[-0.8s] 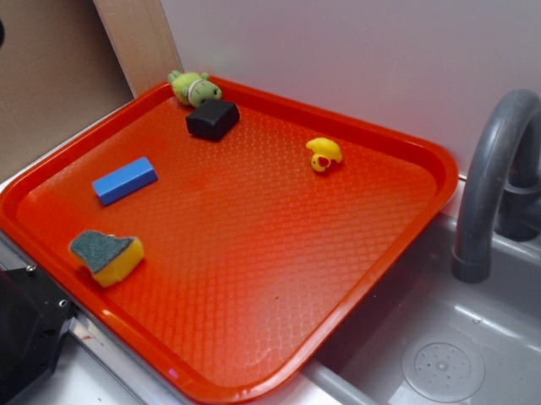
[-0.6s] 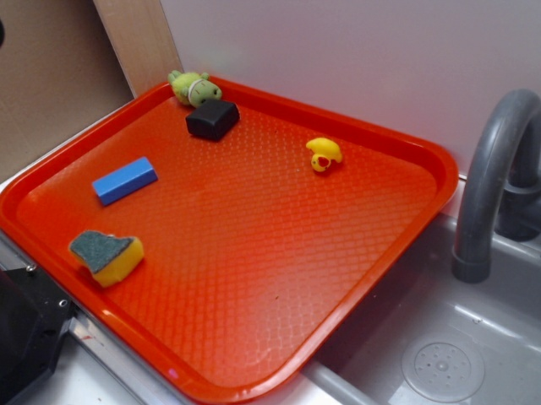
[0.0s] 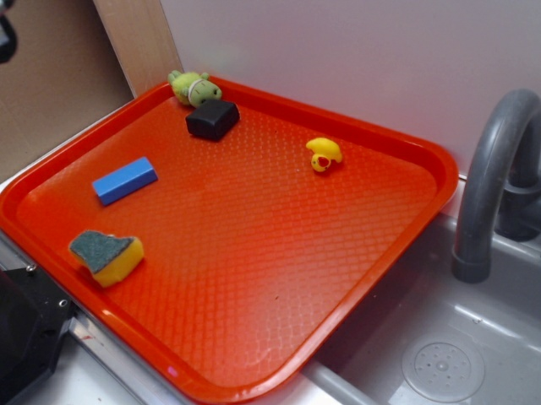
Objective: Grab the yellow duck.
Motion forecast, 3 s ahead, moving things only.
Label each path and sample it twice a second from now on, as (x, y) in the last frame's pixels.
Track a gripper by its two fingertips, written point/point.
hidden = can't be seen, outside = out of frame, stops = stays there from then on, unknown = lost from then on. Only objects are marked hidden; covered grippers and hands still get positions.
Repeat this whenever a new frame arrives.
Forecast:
yellow rubber duck: (324, 154) (324, 154) (324, 154) (324, 154) (324, 154) (326, 146) (291, 124)
robot's right gripper: outside/(26, 54) (102, 46)/(147, 55) (202, 81)/(256, 88) (278, 126)/(335, 139) (324, 147)/(380, 160) (338, 153)/(381, 164) (315, 149)/(352, 160)

